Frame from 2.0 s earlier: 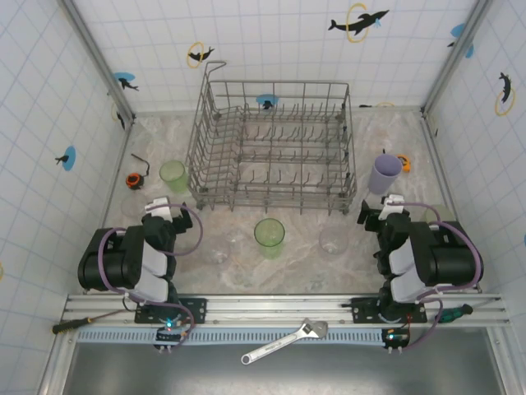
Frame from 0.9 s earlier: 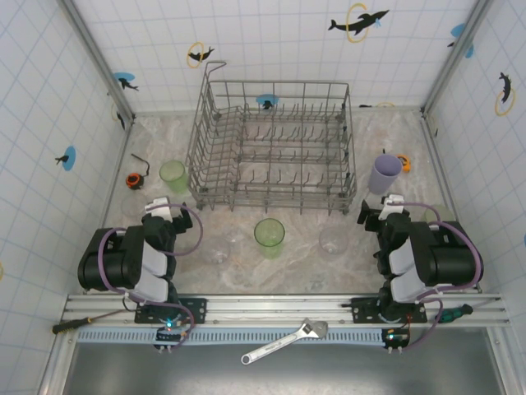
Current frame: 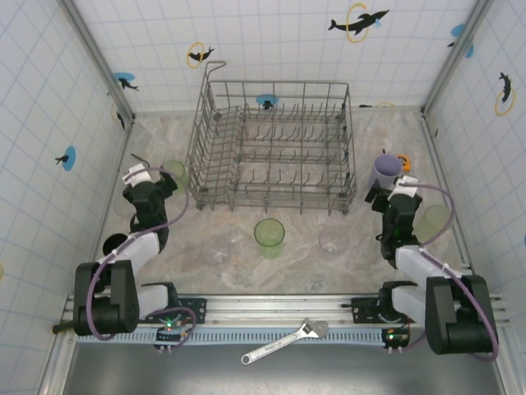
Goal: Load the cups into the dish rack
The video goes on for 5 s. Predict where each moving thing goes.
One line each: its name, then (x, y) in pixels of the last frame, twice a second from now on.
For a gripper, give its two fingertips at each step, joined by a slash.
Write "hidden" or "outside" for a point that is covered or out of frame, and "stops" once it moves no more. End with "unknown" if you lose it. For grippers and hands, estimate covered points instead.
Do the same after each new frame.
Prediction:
robot's left gripper: (135, 181)/(162, 169) (146, 169)/(173, 156) (157, 174)/(183, 161) (165, 175)/(193, 161) (176, 181)/(203, 166) (210, 201)/(239, 194) (237, 215)/(265, 216) (245, 221)/(271, 224) (247, 224)/(270, 227) (252, 227)/(264, 229) (258, 229)/(259, 229)
robot's right gripper: (377, 180)/(406, 189) (376, 171)/(404, 182) (370, 176)/(400, 186) (368, 178)/(397, 187) stops

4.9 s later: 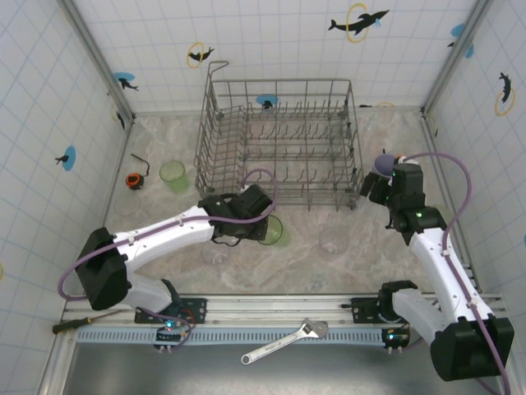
tall green translucent cup: (272, 232) (277, 224) (300, 202) (316, 179) (316, 166) (305, 150) (288, 133) (276, 122) (275, 122) stops
robot's left gripper: (258, 229)/(259, 229) (263, 222)/(264, 222) (277, 201)/(279, 201) (298, 176)/(299, 176) (299, 165)/(300, 166) (280, 135)/(281, 135) (268, 132)/(269, 131) (259, 120)/(260, 120) stops
robot's right gripper: (367, 178)/(396, 188) (367, 178)/(397, 188) (363, 178)/(392, 187) (362, 176)/(390, 185) (361, 160)/(389, 170) (351, 144)/(375, 153) (333, 131)/(351, 140) (308, 127)/(321, 139) (294, 112)/(302, 129) (289, 104)/(292, 124) (283, 101)/(282, 117)

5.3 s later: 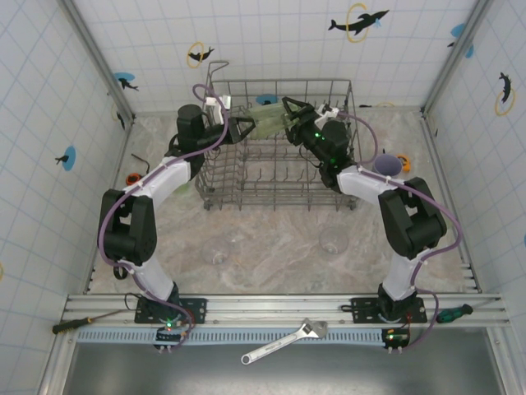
tall green translucent cup: (272, 119) (271, 121) (273, 121) (271, 116) (265, 112) (264, 113) (265, 116) (266, 120) stops
robot's left gripper: (257, 123)/(258, 123) (255, 127)/(260, 126) (247, 131)/(261, 129) (227, 122)/(248, 120) (207, 124)/(233, 123) (207, 127)/(233, 126) (210, 129)/(235, 128) stops
robot's right gripper: (284, 99)/(282, 114) (283, 100)/(283, 114) (288, 98)/(291, 111) (285, 94)/(296, 105) (260, 83)/(279, 87) (260, 93)/(280, 92) (260, 99)/(280, 97) (259, 99)/(278, 97) (259, 105)/(278, 103) (259, 107)/(278, 105) (256, 102)/(276, 99)

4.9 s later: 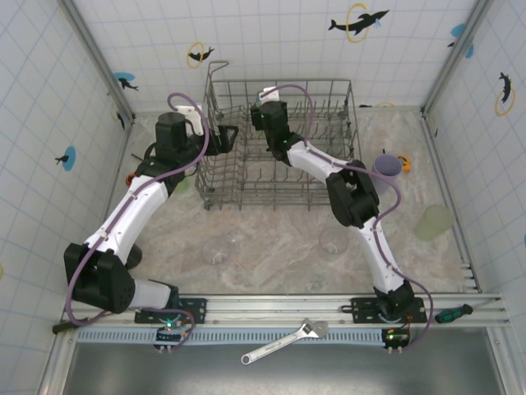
robot's left gripper: (212, 131)/(237, 129) (213, 131)/(237, 130) (213, 131)/(237, 130) (213, 131)/(237, 130) (213, 131)/(237, 130) (213, 131)/(237, 130) (213, 132)/(237, 130) (212, 130)/(236, 128) (201, 136)/(227, 130) (181, 128)/(209, 115) (159, 141)/(188, 124)
robot's right gripper: (257, 104)/(276, 101) (257, 89)/(278, 86) (263, 89)/(283, 86) (264, 90)/(284, 89) (264, 91)/(284, 90) (263, 101)/(283, 100) (262, 109)/(283, 108) (259, 106)/(287, 106) (263, 84)/(295, 84) (293, 134)/(324, 132) (313, 144)/(343, 143)

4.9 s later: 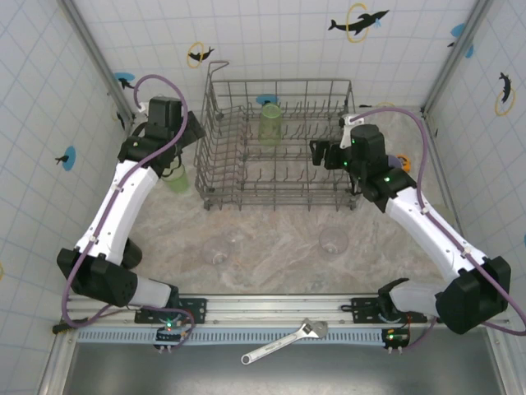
short green translucent cup: (174, 176) (174, 176) (174, 176) (174, 176) (174, 176) (175, 175) (175, 169) (172, 155) (168, 141) (180, 108) (233, 98)
robot's left gripper: (163, 138)/(192, 122) (148, 163)/(174, 145) (151, 177)/(175, 160) (158, 188)/(177, 175) (157, 190)/(172, 178) (159, 183)/(173, 171) (170, 181)/(171, 180) (164, 174)/(164, 173) (162, 149)/(163, 148) (173, 115)/(174, 115) (223, 103)/(224, 103)
robot's right gripper: (312, 143)/(342, 142) (316, 158)/(345, 158) (319, 162)/(347, 160) (323, 165)/(353, 165) (324, 168)/(353, 168) (324, 167)/(353, 168) (324, 167)/(353, 168) (325, 166)/(354, 167) (324, 166)/(352, 167) (318, 169)/(346, 171) (311, 153)/(337, 158)

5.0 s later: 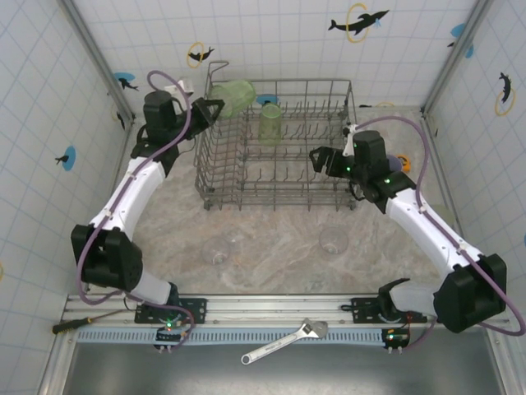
short green translucent cup: (233, 98) (262, 108) (278, 112) (287, 113) (292, 112) (295, 110) (303, 107) (311, 104) (311, 105) (308, 110) (305, 119)
robot's left gripper: (223, 103)/(223, 103) (253, 113)/(254, 112) (265, 115)/(266, 115) (282, 115)/(283, 115) (285, 118)/(286, 118) (285, 116)/(290, 113) (279, 124)/(293, 117) (268, 116)/(285, 112) (255, 120)/(277, 117) (249, 121)/(271, 118) (246, 120)/(269, 117)
robot's right gripper: (311, 154)/(338, 159) (305, 123)/(322, 136) (304, 106)/(311, 124) (304, 101)/(306, 122) (303, 96)/(301, 116) (304, 95)/(301, 111) (316, 92)/(314, 107) (316, 80)/(325, 91) (307, 92)/(323, 98) (303, 100)/(320, 103) (299, 110)/(317, 112)

